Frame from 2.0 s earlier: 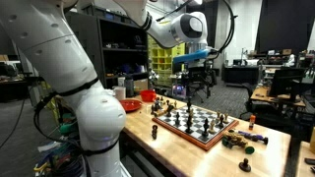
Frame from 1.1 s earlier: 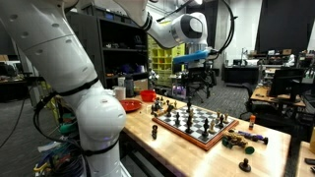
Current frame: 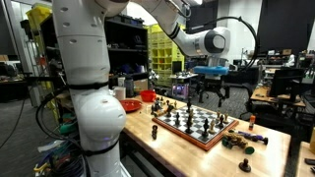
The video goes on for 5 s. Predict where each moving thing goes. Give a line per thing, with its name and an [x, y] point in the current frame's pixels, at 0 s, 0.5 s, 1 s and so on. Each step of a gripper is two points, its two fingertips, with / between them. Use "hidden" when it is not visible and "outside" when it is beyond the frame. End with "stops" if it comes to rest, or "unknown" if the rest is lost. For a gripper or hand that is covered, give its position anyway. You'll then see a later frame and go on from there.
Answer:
light wooden chess piece: [212, 127] [212, 127] [212, 127] [212, 127] [212, 127] [212, 127] [212, 127] [212, 127] [210, 120] [207, 111] [204, 102]
gripper: [219, 108]/[201, 103] [224, 114]/[206, 108] [223, 118]/[205, 111] [222, 121]/[204, 115] [221, 124]/[204, 117] [222, 124]/[205, 117] [217, 125]/[207, 121] [213, 124]/[209, 123] [214, 118]/[211, 116] [207, 103]/[204, 103] [203, 99]/[200, 98]

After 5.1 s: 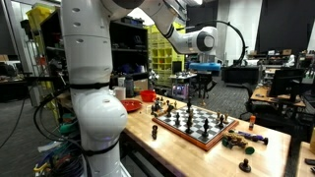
light wooden chess piece: [203, 100] [203, 101] [204, 98] [205, 100] [208, 104] [211, 107] [213, 110] [215, 111] [213, 111] [212, 113] [212, 114]
gripper: [203, 99]/[200, 98] [204, 100]/[200, 99] [205, 96]/[202, 96] [206, 98]/[203, 97] [211, 102]/[207, 101] [213, 105]/[210, 104] [215, 107]/[212, 106] [216, 109]/[213, 108] [215, 109]/[212, 108] stops

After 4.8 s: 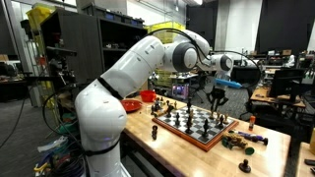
gripper: [215, 111]/[211, 110] [218, 110]/[210, 108] [222, 104]/[208, 100] [223, 91]/[208, 89] [222, 87]/[206, 85] [222, 88]/[206, 86] [226, 87]/[209, 86] stops

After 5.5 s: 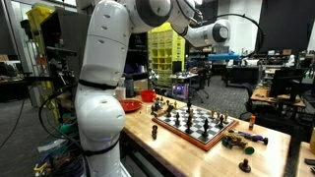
gripper: [226, 87]/[209, 87] [226, 87]/[209, 87] [226, 87]/[209, 87] [227, 85]/[211, 85] [218, 93]/[201, 92] [217, 94]/[200, 93] [214, 97]/[198, 96] [203, 103]/[189, 101] [195, 108]/[184, 105] [196, 112]/[186, 108] [196, 115]/[187, 112]

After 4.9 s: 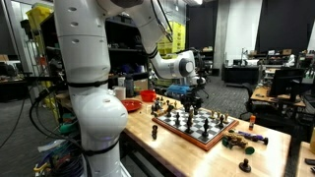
tall light wooden chess piece: [191, 116] [194, 112] [196, 107] [199, 103] [202, 98] [205, 92] [210, 90] [216, 93] [223, 96] [226, 100] [225, 103]
gripper: [196, 115]/[187, 112] [194, 114]/[192, 113] [196, 111]/[194, 111] [202, 98]/[200, 98] [206, 87]/[204, 87] [206, 86]/[204, 87] [212, 85]/[210, 85] [221, 90]/[219, 89] [226, 93]/[224, 93] [229, 96]/[227, 96] [229, 100]/[227, 100]

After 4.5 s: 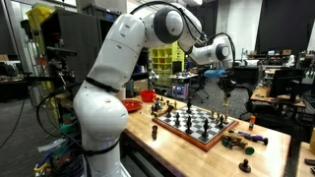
tall light wooden chess piece: [226, 100] [225, 103] [225, 106] [224, 108] [224, 109] [224, 110] [224, 112] stops
gripper: [229, 97]/[227, 96] [229, 101]/[227, 100] [228, 103]/[227, 102] [228, 105]/[226, 104] [228, 106]/[227, 105] [228, 107]/[226, 106] [228, 108]/[227, 108] [228, 108]/[226, 108] [227, 109]/[226, 108] stops

